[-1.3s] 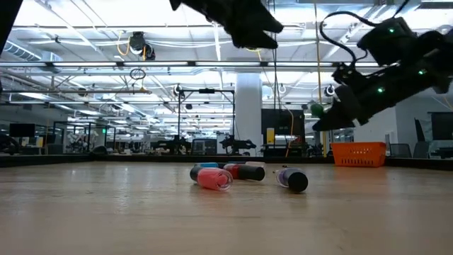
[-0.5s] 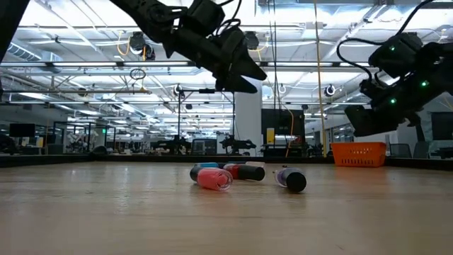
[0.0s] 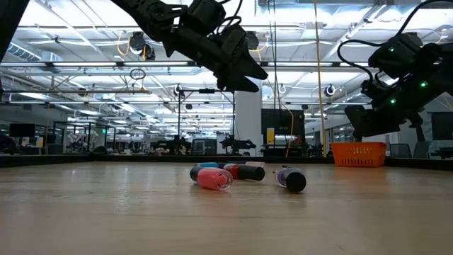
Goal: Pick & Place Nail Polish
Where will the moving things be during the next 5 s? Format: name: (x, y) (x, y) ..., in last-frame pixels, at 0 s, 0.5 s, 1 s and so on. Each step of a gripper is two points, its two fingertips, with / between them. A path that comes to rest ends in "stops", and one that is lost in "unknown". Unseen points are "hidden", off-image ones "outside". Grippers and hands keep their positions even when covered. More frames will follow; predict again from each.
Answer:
robot's left gripper: (260, 89)/(267, 77) (260, 90)/(267, 76) (260, 89)/(267, 76) (251, 53)/(255, 30) (212, 36)/(215, 14) (215, 108)/(216, 87) (216, 145)/(219, 142) (210, 160)/(218, 164) (204, 170)/(207, 174) (204, 172)/(207, 176) (217, 167)/(221, 168)
robot's right gripper: (356, 134)/(363, 133) (344, 125)/(353, 126) (316, 81)/(315, 89) (331, 51)/(323, 63) (325, 45)/(317, 57) (317, 60)/(310, 70) (313, 62)/(307, 71) (313, 55)/(307, 64) (313, 56)/(307, 66) (309, 60)/(305, 69) (309, 60)/(305, 69)

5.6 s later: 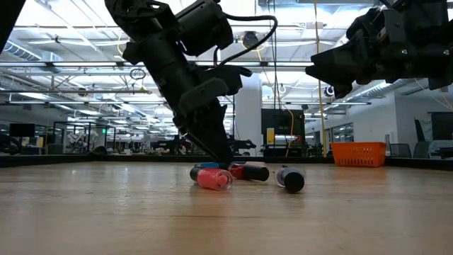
blue nail polish bottle: (211, 168) (197, 169) (184, 169) (173, 168) (166, 168) (163, 168) (165, 168) (166, 168) (167, 168) (174, 169) (202, 122)
robot's left gripper: (226, 162)/(231, 162) (224, 187)/(230, 189) (207, 148)/(212, 147) (183, 151)/(189, 150) (167, 158)/(168, 160) (161, 166)/(165, 169) (153, 167)/(148, 174) (160, 168)/(149, 174) (158, 192)/(151, 195) (163, 191)/(159, 193) (206, 126)/(204, 131)
robot's right gripper: (309, 60)/(305, 69) (310, 60)/(305, 69) (310, 60)/(305, 69) (310, 60)/(305, 69) (310, 60)/(305, 69) (310, 61)/(305, 70) (310, 62)/(305, 71) (310, 62)/(305, 71) (310, 63)/(306, 73) (310, 64)/(306, 73) (293, 79)/(293, 88)

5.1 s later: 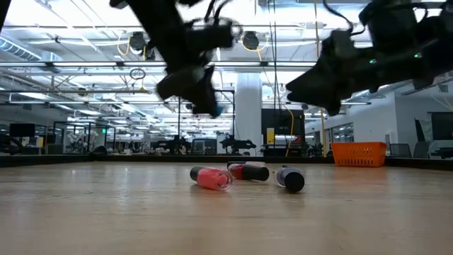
blue nail polish bottle: (208, 110) (221, 91) (222, 89) (229, 97) (235, 105) (290, 103) (338, 115) hidden hidden hidden hidden
robot's left gripper: (216, 114)/(214, 119) (228, 91)/(227, 96) (232, 88)/(231, 93) (232, 87)/(231, 92) (239, 84)/(241, 90) (235, 50)/(234, 43) (210, 64)/(214, 52) (207, 73)/(212, 61) stops
robot's right gripper: (286, 88)/(287, 97) (242, 84)/(246, 100) (213, 78)/(219, 98) (215, 84)/(216, 91) (223, 100)/(225, 105) (277, 100)/(279, 104) (333, 116)/(336, 118) (350, 126)/(355, 126) (346, 128)/(361, 128) (306, 87)/(312, 95) (282, 100)/(284, 105)

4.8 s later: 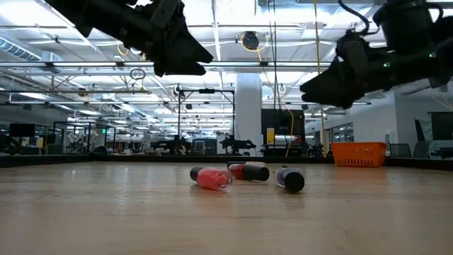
beige nail polish bottle: (247, 166) (247, 166) (247, 166) (247, 166) (244, 166) (241, 166) (240, 166) (240, 166) (248, 152) (250, 91) (247, 76)
robot's left gripper: (208, 71)/(213, 60) (207, 74)/(213, 61) (206, 75)/(212, 62) (207, 74)/(213, 61) (207, 74)/(213, 61) (207, 74)/(213, 61) (210, 97)/(217, 88) (213, 94)/(220, 84) (212, 96)/(221, 81) (216, 91)/(227, 68) (234, 84)/(244, 56)
robot's right gripper: (300, 89)/(302, 97) (259, 141)/(261, 140) (254, 171)/(257, 168) (254, 172)/(256, 171) (253, 171)/(254, 170) (245, 179)/(248, 177) (250, 191)/(252, 188) (251, 189)/(252, 187) (250, 165)/(250, 162) (244, 86)/(245, 84) (242, 79)/(243, 77)

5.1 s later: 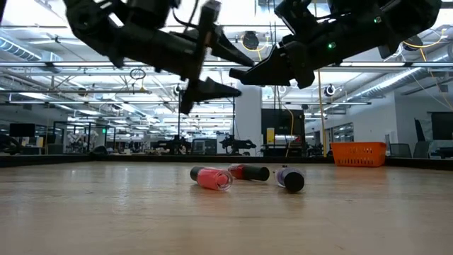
beige nail polish bottle: (247, 76) (251, 82) (251, 83) (248, 82) (242, 80) (241, 69) (240, 58) (241, 45) (244, 26) (248, 12) hidden
robot's left gripper: (243, 90)/(253, 62) (278, 95)/(289, 65) (279, 93)/(286, 66) (279, 86)/(280, 79) (263, 82)/(265, 77) (265, 62)/(265, 59) (257, 55)/(257, 58) (257, 56)/(257, 59) (264, 25)/(264, 29) (272, 9)/(272, 13) (283, 10)/(283, 14)
robot's right gripper: (242, 80)/(244, 78) (246, 86)/(247, 83) (247, 88)/(248, 84) (250, 87)/(251, 83) (258, 71)/(259, 71) (289, 85)/(290, 87) (288, 93)/(291, 95) (276, 59)/(275, 70) (268, 9)/(256, 37) outside/(249, 26) outside/(247, 27)

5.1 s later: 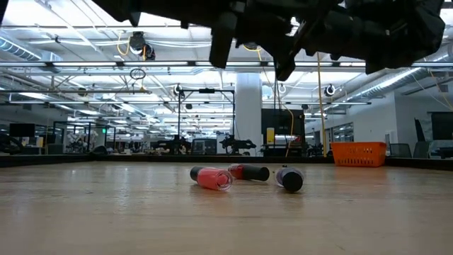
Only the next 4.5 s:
beige nail polish bottle: hidden hidden hidden (268, 42) (263, 60) (260, 74) hidden hidden hidden hidden
robot's left gripper: (290, 19)/(290, 23) (290, 23)/(291, 28) (288, 19)/(289, 28) (264, 17)/(269, 23) (257, 31)/(260, 37) (238, 12)/(242, 14) (208, 62)/(211, 59) (199, 79)/(202, 76) stops
robot's right gripper: (254, 2)/(245, 29) (254, 12)/(248, 28) (254, 12)/(249, 26) (249, 42)/(246, 54) (250, 64)/(248, 74) (251, 84)/(250, 93) (294, 114)/(298, 116) (350, 129)/(358, 129) (352, 130)/(365, 130) (315, 91)/(319, 100)

